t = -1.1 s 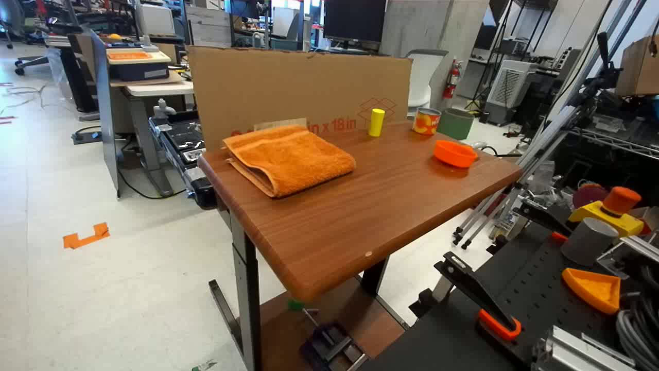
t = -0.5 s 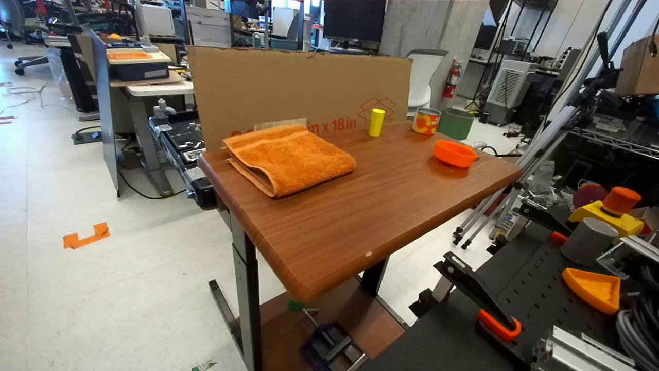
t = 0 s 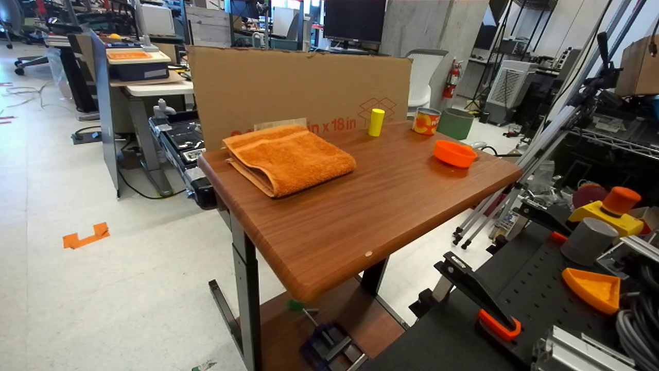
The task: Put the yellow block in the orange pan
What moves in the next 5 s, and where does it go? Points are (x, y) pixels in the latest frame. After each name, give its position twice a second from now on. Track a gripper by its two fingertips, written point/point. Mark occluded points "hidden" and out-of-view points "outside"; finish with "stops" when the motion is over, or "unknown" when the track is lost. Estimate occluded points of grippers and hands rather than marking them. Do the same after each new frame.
yellow cylindrical block: (376, 123) (376, 123) (376, 123) (376, 123) (376, 123) (376, 123) (374, 121) (364, 111) (378, 91) (425, 103) (461, 124)
gripper: outside outside (431, 42)/(391, 45) (417, 85)/(380, 94) (406, 103)/(371, 112) (392, 110)/(358, 117) (384, 121)/(359, 127) (372, 116)/(357, 118) (387, 91)/(371, 90) (434, 104)/(417, 104) (474, 129)/(456, 130)

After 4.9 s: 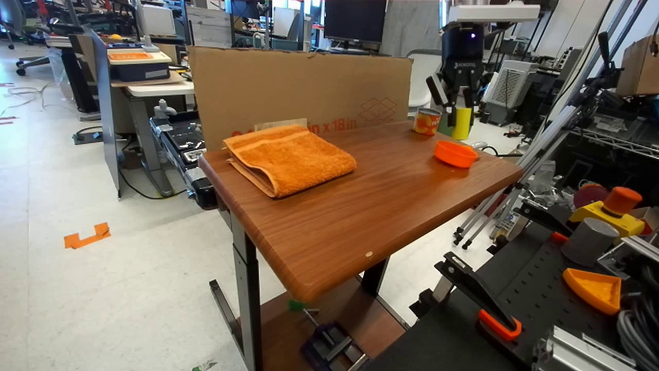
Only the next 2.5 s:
yellow cylindrical block: (461, 124) (459, 128) (457, 133) (452, 138) (448, 144) (446, 147)
gripper: (470, 125)/(451, 126) (469, 135)/(452, 135) (464, 136)/(447, 135) (461, 145)/(444, 145) (463, 151)/(438, 151) (463, 134)/(424, 133)

